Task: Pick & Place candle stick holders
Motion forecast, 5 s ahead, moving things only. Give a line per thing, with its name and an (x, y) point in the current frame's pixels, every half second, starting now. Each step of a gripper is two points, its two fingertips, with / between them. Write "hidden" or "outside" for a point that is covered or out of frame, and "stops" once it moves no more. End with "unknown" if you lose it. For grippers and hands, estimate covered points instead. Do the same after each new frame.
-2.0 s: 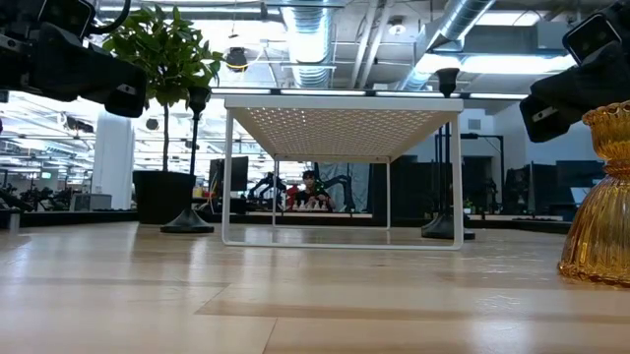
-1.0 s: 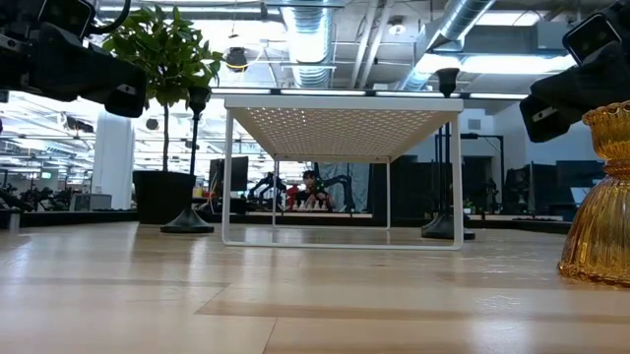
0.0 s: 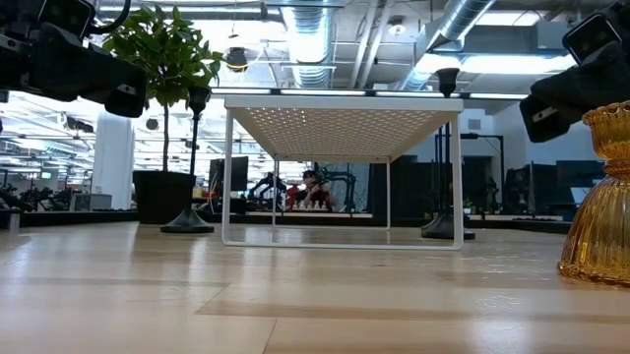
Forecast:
right gripper: (522, 110)/(539, 94) (522, 110)/(539, 94) (515, 108)/(522, 95) (504, 104)/(495, 95) (490, 110)/(481, 104) (477, 129)/(472, 125) (464, 131)/(459, 128) (453, 131)/(450, 127) (443, 134)/(442, 128) (431, 140)/(430, 136) (436, 156)/(435, 153)

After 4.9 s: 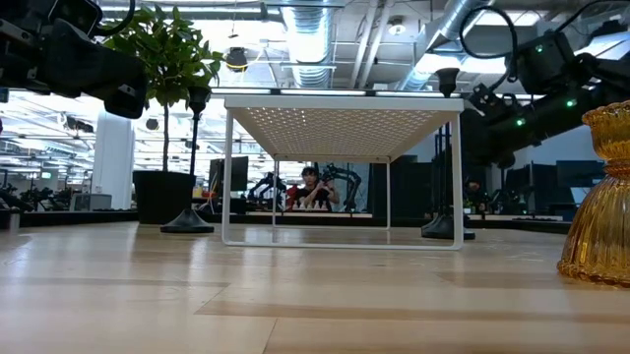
short black candlestick holder: (440, 172) (440, 172) (440, 172) (442, 171) (433, 139) (411, 70) (375, 59) (365, 70) (361, 82) stops
right gripper: (436, 158)/(435, 155) (434, 148)/(434, 145) (432, 138)/(432, 135) (432, 135)/(432, 133) (423, 103)/(423, 101) (406, 42)/(406, 40) (370, 38)/(370, 36) (359, 50)/(359, 48) (355, 62)/(355, 60) (357, 64)/(357, 61) (368, 62)/(368, 56)

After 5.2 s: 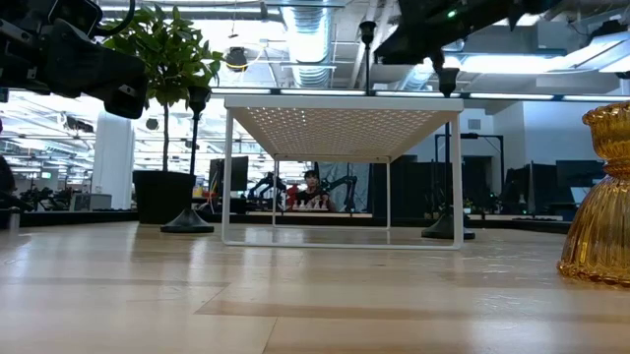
left gripper: (145, 99)/(128, 85) (145, 99)/(128, 85) (145, 99)/(128, 85) (145, 99)/(128, 85) (145, 99)/(128, 85) (144, 105)/(126, 91) (144, 113)/(123, 102) (145, 115)/(124, 104) (146, 112)/(127, 100) stops
right gripper: (375, 60)/(374, 52) (440, 38)/(436, 28) (472, 46)/(474, 35) (476, 61)/(480, 51) (480, 70)/(486, 60) (483, 76)/(489, 67) (482, 78)/(488, 73) (480, 102)/(486, 98) (478, 140)/(484, 138) (468, 161)/(474, 160) (452, 171)/(458, 170)

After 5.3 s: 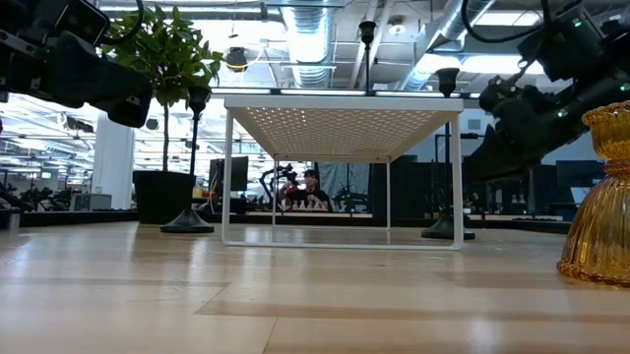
tall black candlestick holder: (447, 154) (449, 152) (452, 150) (454, 148) (441, 99) (429, 50) (408, 6) (375, 29) (353, 29) (351, 26) (349, 24)
left gripper: (147, 110)/(128, 98) (146, 111)/(127, 99) (145, 113)/(127, 100) (145, 114)/(126, 100) (166, 76)/(148, 65) (188, 38)/(171, 30) (224, 2)/(207, 0) (313, 0)/(303, 0) (333, 0)/(331, 0) (342, 1)/(342, 0) (351, 2)/(354, 0)
right gripper: (443, 177)/(448, 176) (444, 175)/(448, 174) (444, 174)/(447, 173) (445, 172)/(447, 171) (433, 116)/(435, 114) (421, 60)/(422, 57) (401, 9)/(401, 6) (362, 40)/(362, 37) (345, 42)/(345, 39) (342, 39)/(342, 36) (340, 35)/(340, 32)

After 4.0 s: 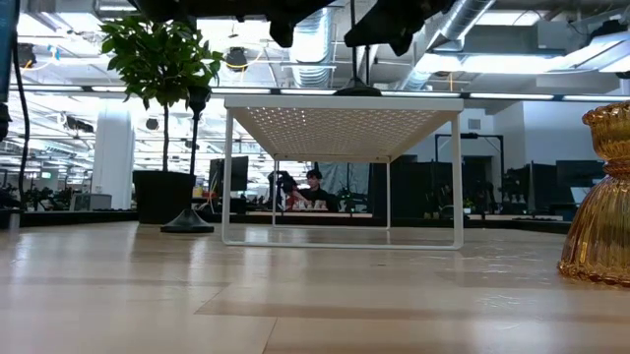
tall black candlestick holder: (353, 29) (351, 26) (349, 24) (348, 23) (348, 23) (348, 22) (344, 29) (323, 61) (310, 76) (302, 76) (304, 79)
left gripper: (333, 0)/(331, 0) (342, 1)/(342, 0) (351, 2)/(354, 0) (354, 0)/(358, 0) (355, 0)/(357, 0) (355, 0)/(357, 0) (352, 6)/(354, 6) (334, 36)/(336, 33) (319, 60)/(321, 57) (310, 60)/(312, 57) (311, 63)/(314, 61)
right gripper: (345, 42)/(345, 39) (342, 39)/(342, 36) (340, 35)/(340, 32) (340, 33)/(340, 30) (340, 33)/(340, 30) (340, 34)/(341, 29) (373, 23)/(377, 11) (439, 0)/(451, 0) (455, 6)/(471, 0) (455, 0)/(471, 0) (455, 0)/(471, 0)

